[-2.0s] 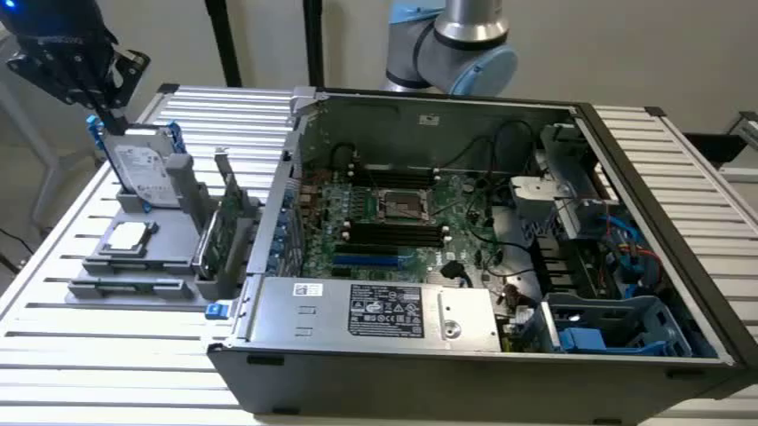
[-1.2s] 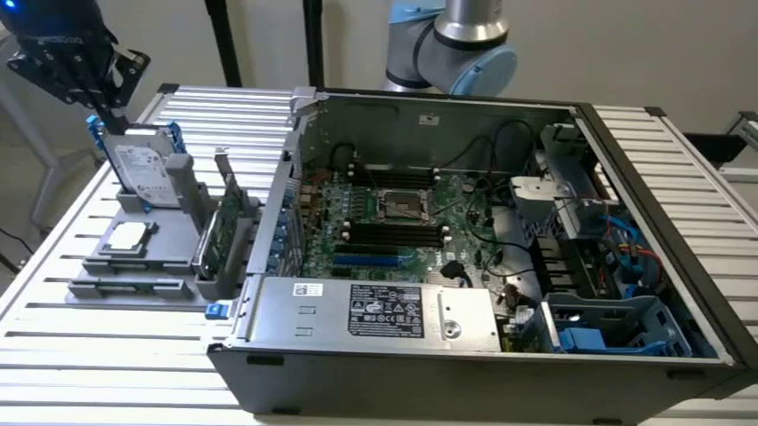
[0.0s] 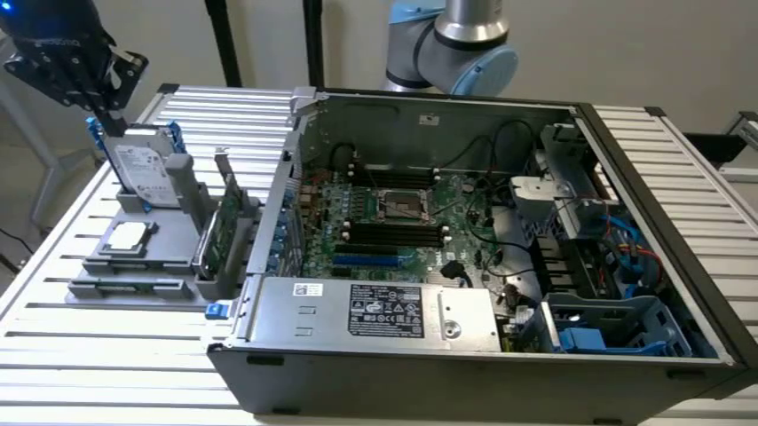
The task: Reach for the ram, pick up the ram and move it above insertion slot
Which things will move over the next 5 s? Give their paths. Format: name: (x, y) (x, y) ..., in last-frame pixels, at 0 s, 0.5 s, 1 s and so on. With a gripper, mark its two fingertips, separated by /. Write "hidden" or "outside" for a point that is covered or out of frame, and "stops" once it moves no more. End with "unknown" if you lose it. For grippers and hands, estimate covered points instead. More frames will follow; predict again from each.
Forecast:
gripper: (120, 131)/(120, 131) (112, 142)/(112, 142) (103, 156)/(102, 156) (94, 171)/(94, 171) (88, 183)/(88, 183) stops

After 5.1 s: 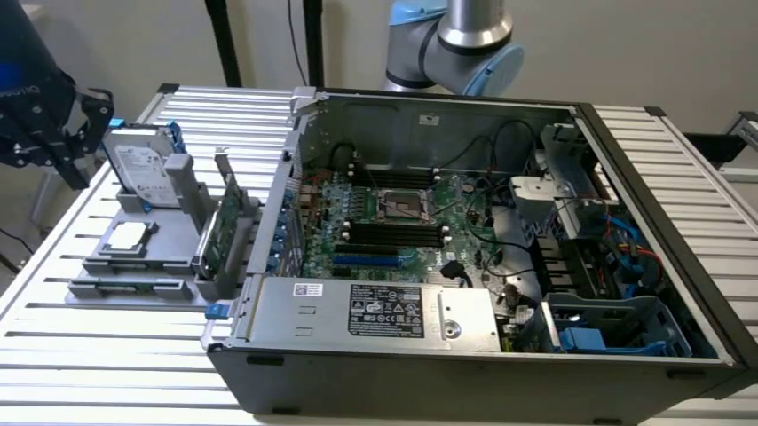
gripper: (82, 184)/(82, 185) (81, 184)/(80, 184) (78, 182)/(78, 182) (78, 182)/(77, 183) (80, 184)/(79, 185) (82, 188)/(81, 188) (83, 191)/(82, 192) (84, 195)/(84, 195) stops

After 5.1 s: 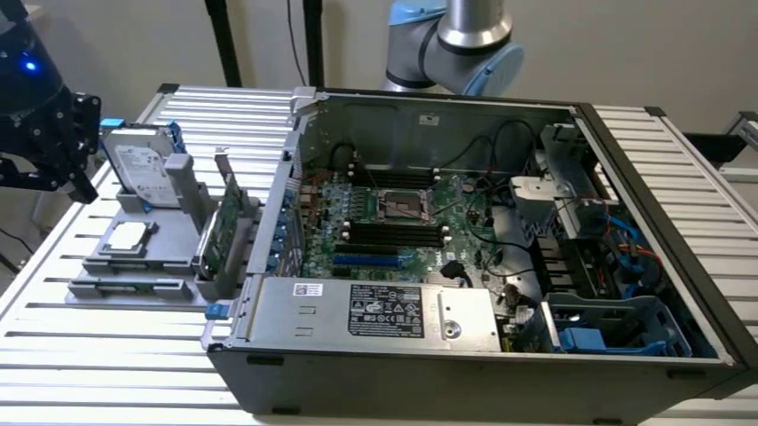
gripper: (87, 200)/(86, 200) (86, 201)/(86, 201) (87, 203)/(86, 203) (87, 205)/(87, 205) (87, 205)/(87, 205) (87, 204)/(87, 205) (93, 201)/(85, 215) (99, 202)/(86, 225) (102, 208)/(90, 230) (106, 213)/(94, 236) (109, 219)/(98, 241)

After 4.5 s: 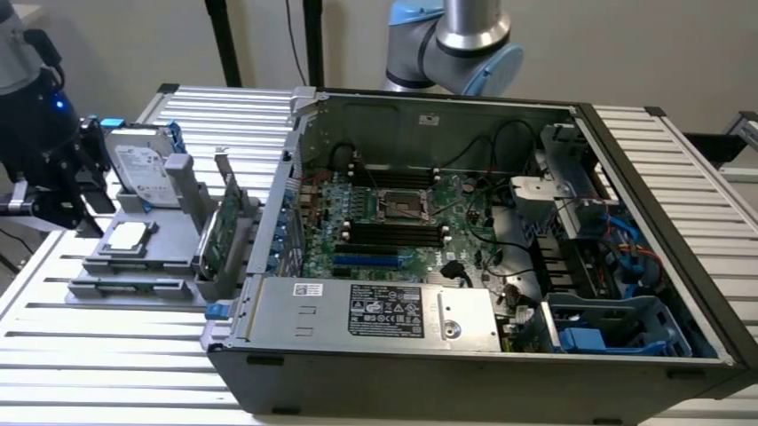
gripper: (106, 213)/(94, 236) (109, 219)/(98, 241) (112, 224)/(101, 247) (115, 229)/(105, 252) (118, 236)/(107, 258) (120, 243)/(109, 266) (122, 250)/(111, 273) (124, 256)/(114, 278) (127, 261)/(117, 283) (129, 265)/(120, 288) (133, 270)/(123, 292)

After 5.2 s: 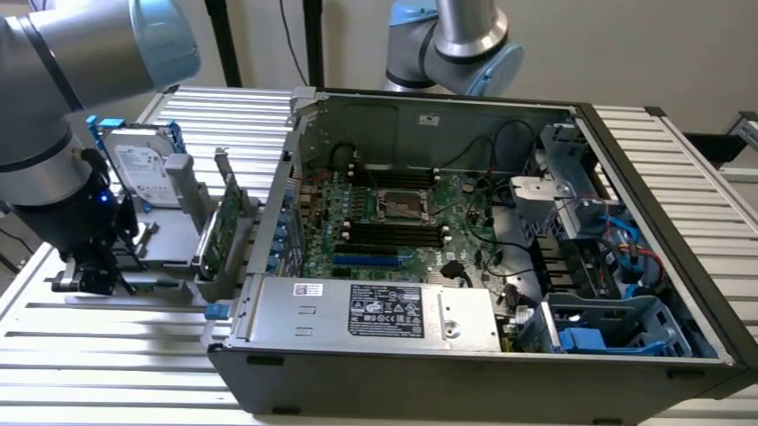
green RAM stick: (128, 286) (128, 286) (128, 286) (128, 286) (128, 286) (128, 286) (128, 286) (128, 286) (128, 286) (123, 279) (118, 272)
gripper: (134, 272)/(124, 294) (137, 275)/(128, 298) (139, 276)/(130, 299) (138, 276)/(128, 299) (137, 276)/(128, 299) (137, 280)/(131, 295) (135, 286)/(134, 289) (135, 286)/(134, 289) (135, 286)/(134, 289) (133, 284)/(133, 286) (128, 277)/(127, 279)

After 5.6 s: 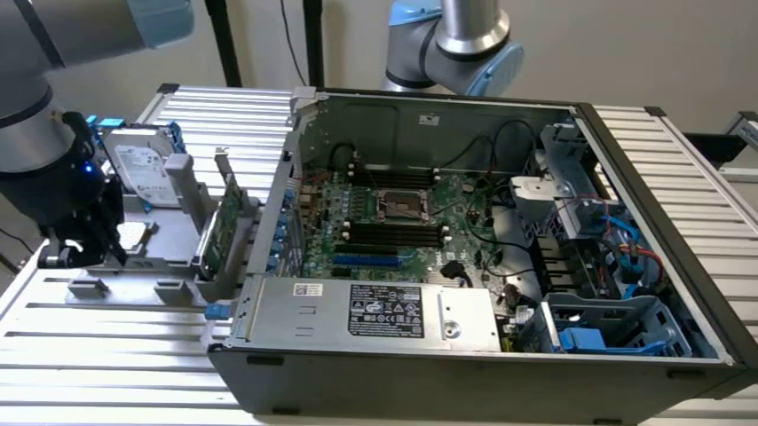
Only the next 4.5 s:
green RAM stick: (111, 263) (111, 252) (112, 239) (116, 224) (119, 208) (122, 192) (134, 182) (151, 177) (170, 174) (192, 170)
gripper: (119, 264)/(118, 267) (115, 253)/(114, 256) (118, 241)/(117, 244) (122, 228)/(121, 231) (127, 212)/(125, 214) (132, 194)/(131, 197) (143, 182)/(142, 185) (159, 176)/(158, 178) (179, 172)/(178, 174) (200, 169)/(199, 171)

